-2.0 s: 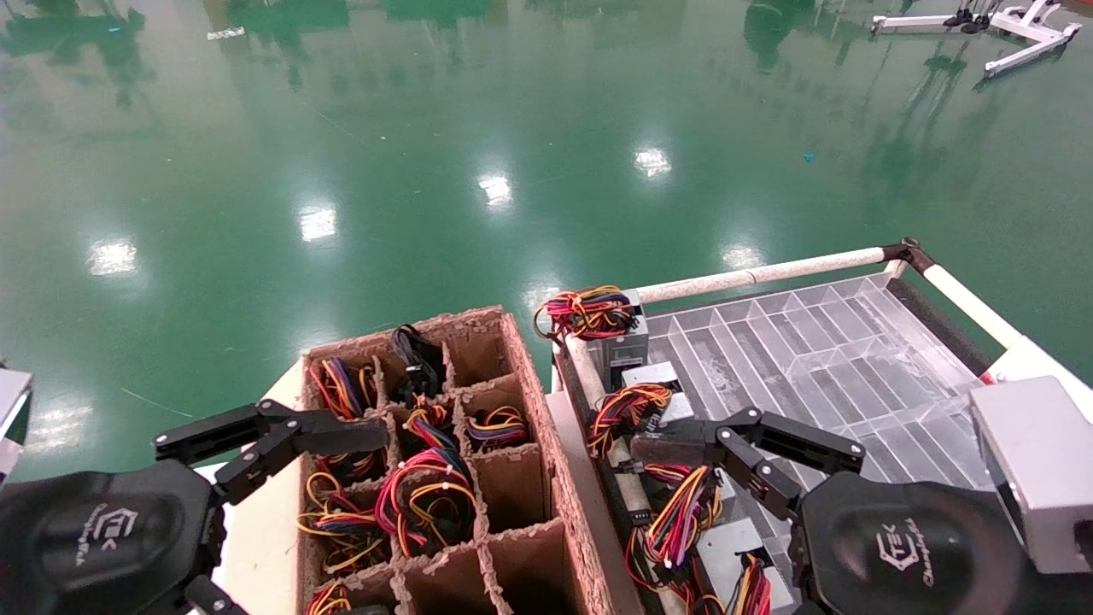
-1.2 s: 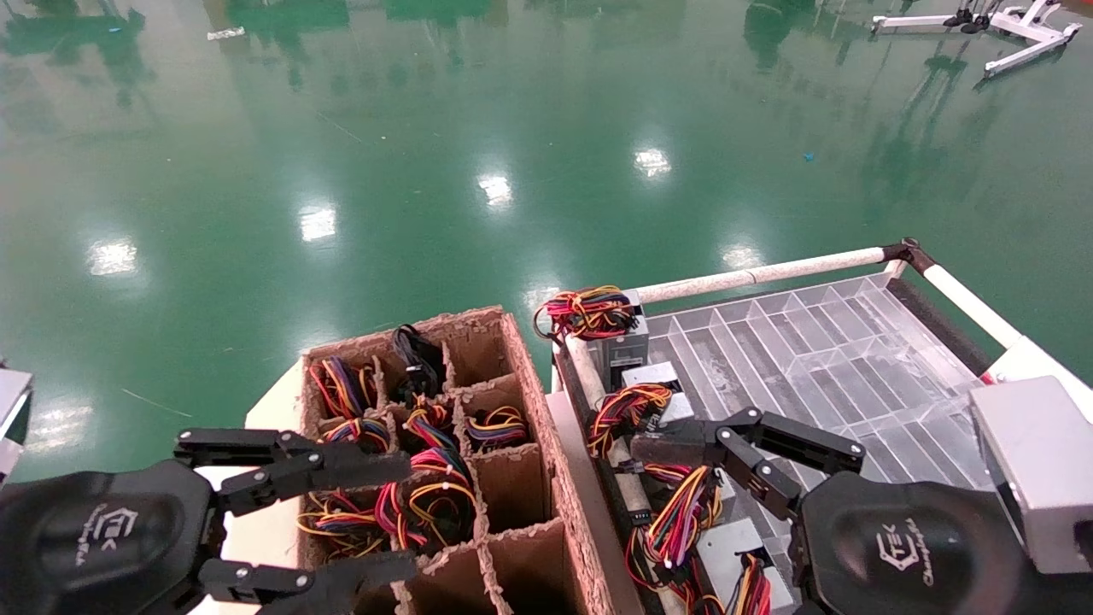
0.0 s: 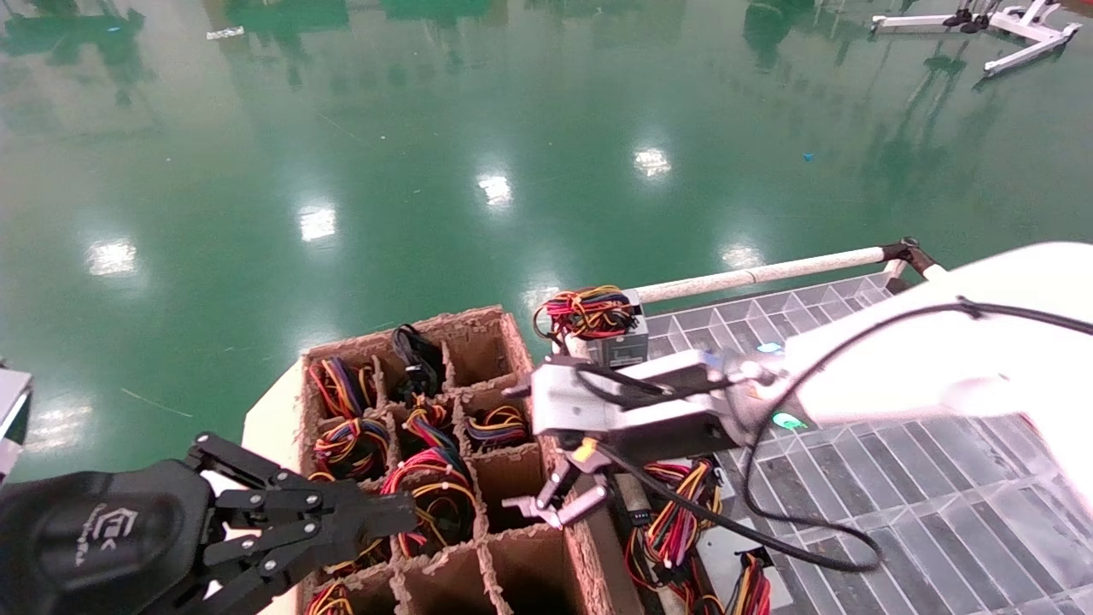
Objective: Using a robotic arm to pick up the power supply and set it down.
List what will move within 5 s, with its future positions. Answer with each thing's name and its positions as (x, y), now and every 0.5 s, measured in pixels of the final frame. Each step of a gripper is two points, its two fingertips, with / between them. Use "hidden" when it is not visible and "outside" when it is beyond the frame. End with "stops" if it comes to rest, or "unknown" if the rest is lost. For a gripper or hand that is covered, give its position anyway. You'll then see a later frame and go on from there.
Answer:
gray power supply with colored wires: (499, 454) (499, 454) (499, 454) (499, 454) (498, 452) (496, 429) (499, 357) (533, 293) (602, 295) (671, 297) (680, 292)
robot's left gripper: (415, 509)/(415, 500) (415, 515)/(414, 495) (410, 545)/(408, 469) (392, 591)/(392, 440) (380, 612)/(382, 429) stops
robot's right gripper: (518, 495)/(516, 413) (504, 454)/(494, 381) (495, 444)/(483, 386) (497, 442)/(489, 412) (490, 435)/(489, 427) (483, 393)/(482, 389) (493, 272)/(493, 268) (551, 105)/(552, 100) (689, 74)/(691, 69) (702, 188)/(703, 185) (669, 222)/(670, 219)

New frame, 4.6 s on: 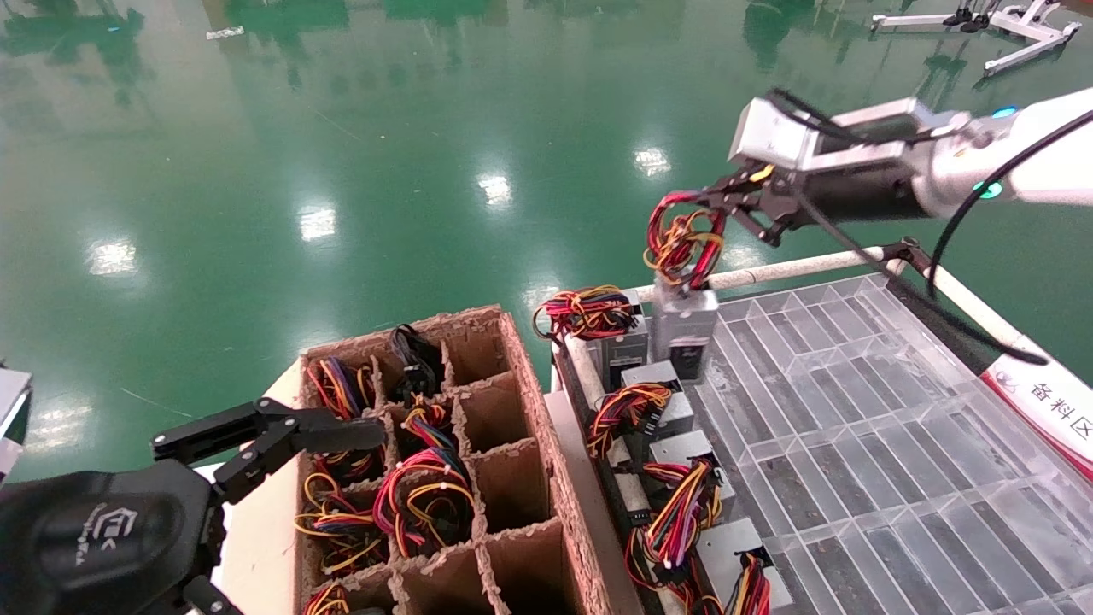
robot's right gripper: (695, 200)/(696, 197) (666, 222)/(667, 218) (676, 202)/(677, 198) (668, 208)/(670, 205) (668, 225)/(669, 222) (682, 228)/(683, 225) (674, 214)/(675, 211) (661, 222)/(662, 218) (675, 220)/(676, 217) (699, 227)/(700, 224) (714, 221)/(715, 218)

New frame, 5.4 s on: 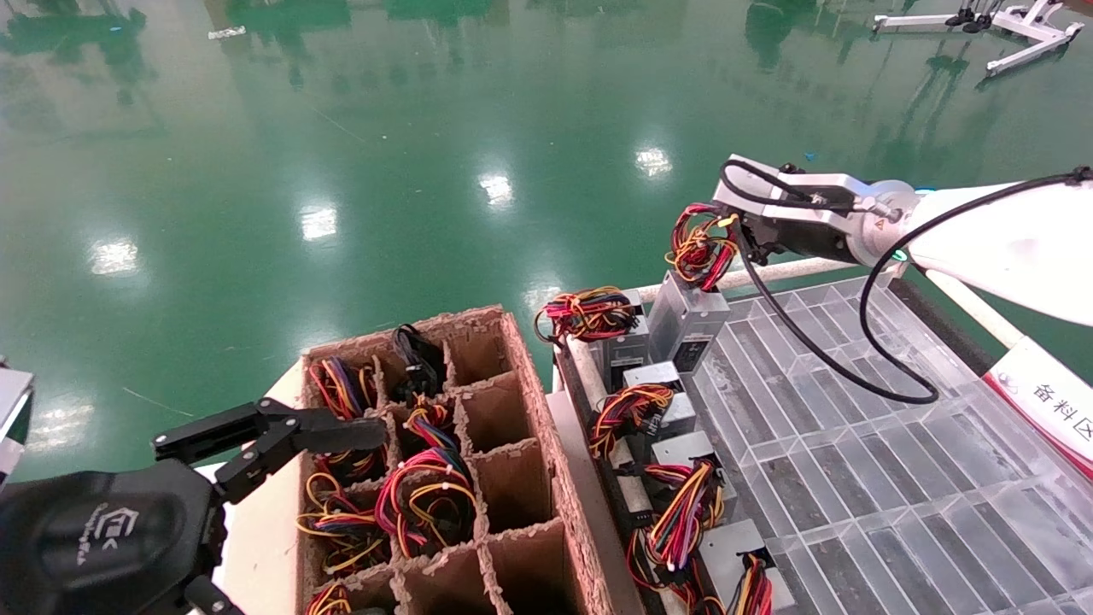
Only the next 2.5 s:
gray power supply with colored wires: (692, 299) (669, 307) stops
robot's right gripper: (710, 220)/(711, 217) (671, 240)/(672, 237) (662, 251)/(663, 245) (655, 245)/(665, 222) (626, 262)/(653, 218) (596, 298)/(631, 245)

